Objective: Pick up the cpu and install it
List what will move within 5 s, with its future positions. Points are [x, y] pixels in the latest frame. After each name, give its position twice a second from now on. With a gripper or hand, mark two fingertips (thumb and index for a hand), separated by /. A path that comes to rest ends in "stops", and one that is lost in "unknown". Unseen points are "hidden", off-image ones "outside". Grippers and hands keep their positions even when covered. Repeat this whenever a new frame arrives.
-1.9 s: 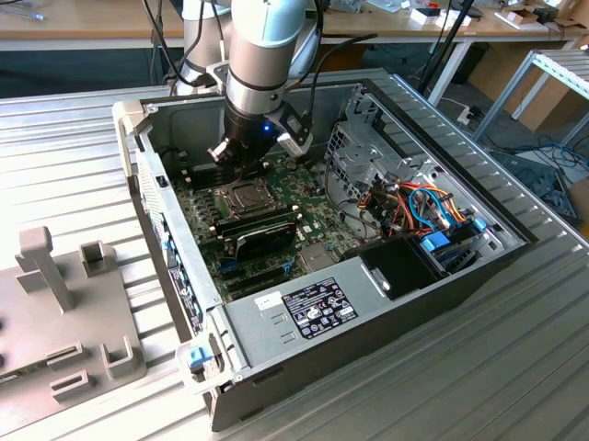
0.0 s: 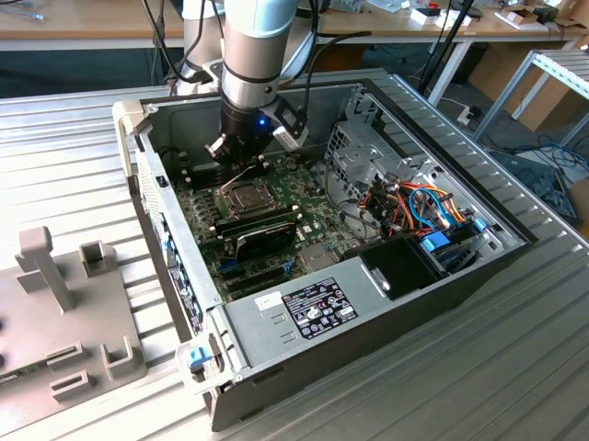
gripper: [240, 170]/[240, 170] [240, 170]/[240, 170] [240, 169]/[240, 169] [239, 168]/[239, 169] [240, 165]/[239, 165] [237, 165]/[237, 165] stops

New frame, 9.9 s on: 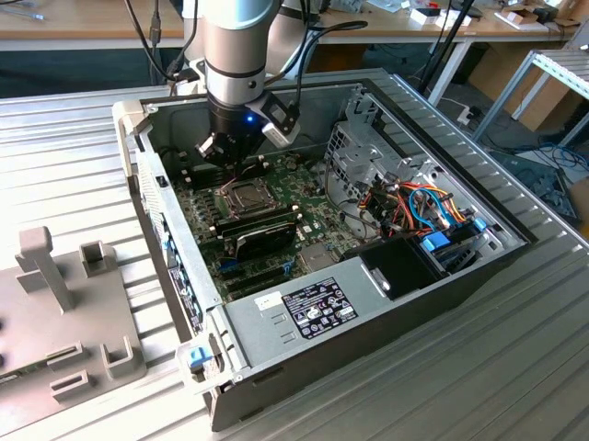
gray computer tower: [585, 41] [576, 48] [562, 57] [548, 68] [538, 83] [518, 100] [494, 115] [491, 121] stops
gloved human hand: outside outside outside [582, 40]/[574, 42] [570, 45]/[562, 47] [546, 60]/[538, 64] [511, 84]/[504, 87] [532, 92]/[525, 95] [545, 91]/[537, 95] stops

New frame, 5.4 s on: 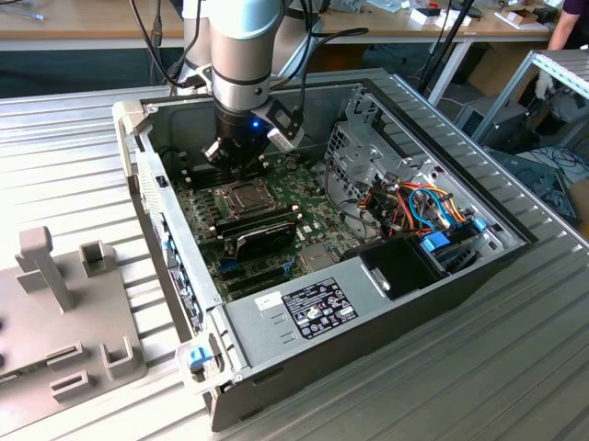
gloved human hand: [547, 94]/[539, 98] [553, 85]/[546, 89] [559, 75]/[552, 80] [565, 66]/[558, 71] [571, 57]/[565, 62] [571, 50]/[564, 54] [568, 43]/[561, 48] [566, 37]/[559, 41] [563, 30]/[556, 35] [560, 13]/[551, 10] [569, 20]/[562, 22]

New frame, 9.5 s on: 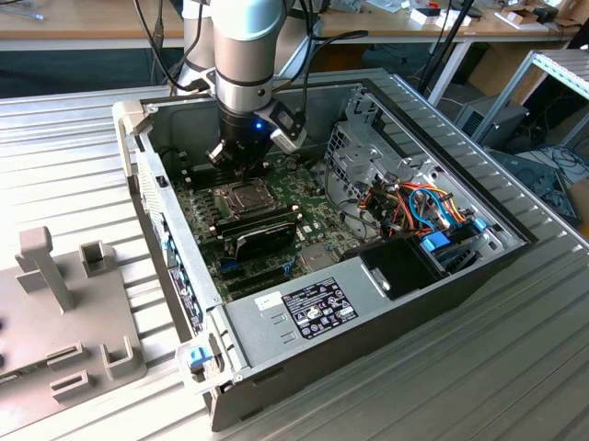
metal CPU socket lever: [240, 183] [240, 183] [240, 182] [239, 181] [238, 178] [237, 175] [237, 175] [237, 175] stops
gloved human hand: outside outside outside outside outside [509, 102]/[503, 105] [501, 100]/[494, 102] [504, 100]/[497, 102] [508, 98]/[502, 101] [505, 91]/[498, 94] [497, 103]/[489, 105]

